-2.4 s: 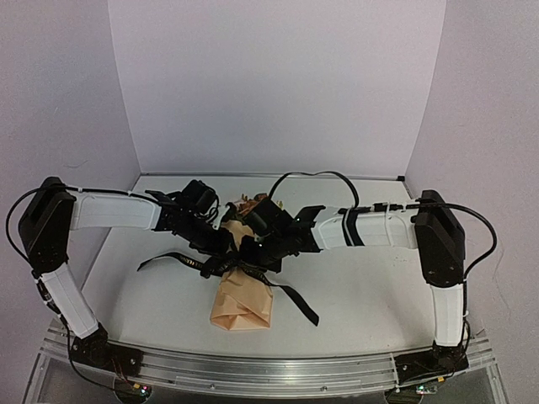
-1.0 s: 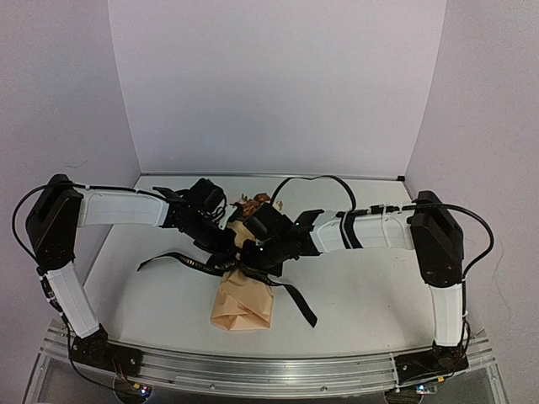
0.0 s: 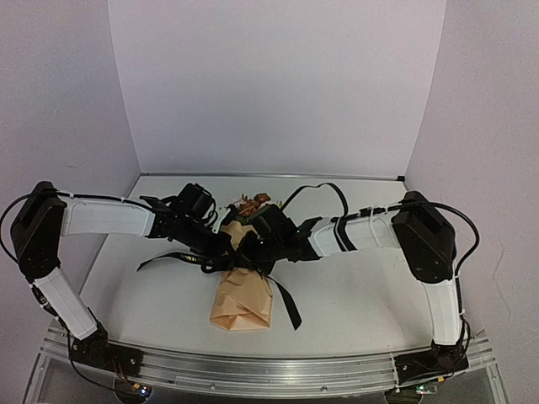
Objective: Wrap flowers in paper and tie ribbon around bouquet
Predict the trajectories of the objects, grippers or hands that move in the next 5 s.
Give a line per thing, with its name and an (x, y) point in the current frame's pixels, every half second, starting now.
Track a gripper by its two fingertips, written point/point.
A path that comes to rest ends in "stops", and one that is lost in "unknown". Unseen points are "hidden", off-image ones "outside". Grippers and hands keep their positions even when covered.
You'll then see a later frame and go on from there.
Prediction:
left gripper: (233, 255)/(227, 258) (234, 254)/(228, 257) (236, 251)/(230, 256) (241, 246)/(233, 255) (235, 246)/(228, 253) (225, 247)/(219, 252) (219, 248)/(215, 252) (223, 249)/(219, 253) (226, 251)/(222, 254) (230, 250)/(225, 254) (234, 246)/(228, 251)

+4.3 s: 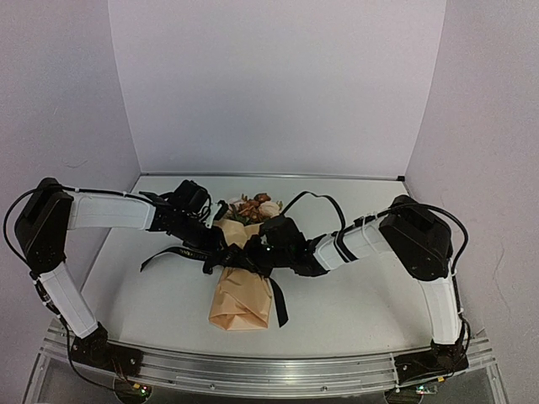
left gripper: (228, 252)/(224, 255) (232, 248)/(227, 252) (234, 247)/(229, 252) (232, 251)/(228, 256) (236, 251)/(232, 256) (238, 249)/(233, 254) (240, 246)/(234, 253) (243, 243)/(235, 252) (236, 244)/(229, 252) (219, 248)/(215, 253) (218, 251)/(215, 255)

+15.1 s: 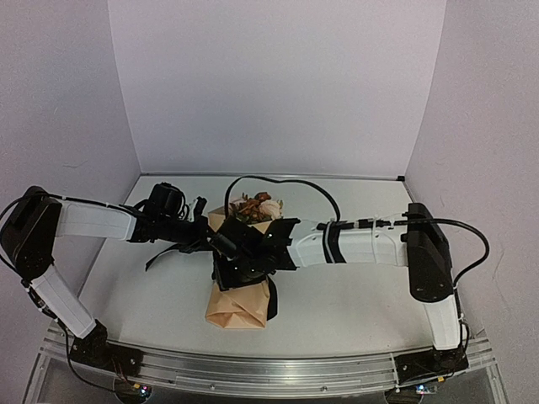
black ribbon: (227, 263) (227, 263) (227, 263) (226, 263) (225, 263) (223, 264) (219, 265) stops
left gripper: (227, 242)/(224, 245) (227, 242)/(224, 245) (227, 242)/(224, 245) (225, 242)/(223, 245) (219, 244)/(216, 247) (212, 246)/(210, 249) (204, 250)/(202, 253) (196, 250)/(195, 253) (192, 251)/(190, 254) (193, 253)/(190, 260) (197, 251)/(190, 264)
right gripper: (221, 259)/(227, 265) (219, 256)/(226, 262) (219, 259)/(223, 263) (221, 260)/(224, 263) (231, 261)/(233, 263) (247, 264)/(249, 266) (259, 265)/(261, 268) (264, 261)/(265, 264) (268, 258)/(269, 261) (273, 260)/(274, 266) (274, 261)/(276, 270)

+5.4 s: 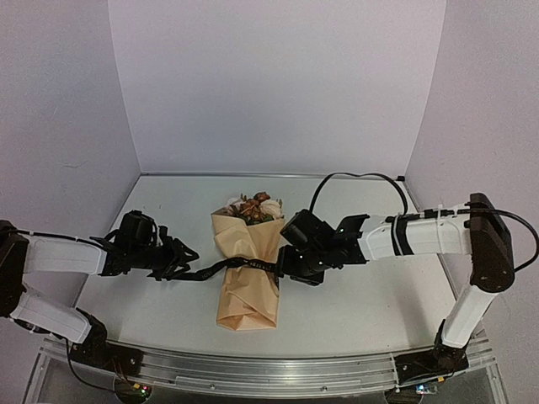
paper-wrapped flower bouquet: (248, 263) (248, 263) (248, 263) (248, 263) (248, 263) (248, 263) (247, 262) (241, 262) (237, 261) stops
left gripper: (200, 256)/(190, 268) (209, 269)/(201, 283) (208, 266)/(201, 279) (205, 261)/(200, 274) (202, 256)/(199, 267) (196, 255)/(194, 259) (193, 253)/(191, 257) (187, 251)/(185, 255) (182, 251)/(180, 254) stops
right gripper: (279, 261)/(279, 274) (276, 260)/(277, 271) (274, 262)/(275, 272) (273, 264)/(274, 273) (272, 266)/(273, 273) (275, 262)/(276, 266) (274, 258)/(275, 261) (271, 259)/(273, 263) (280, 265)/(282, 273) (275, 267)/(279, 278) (261, 266)/(267, 278)

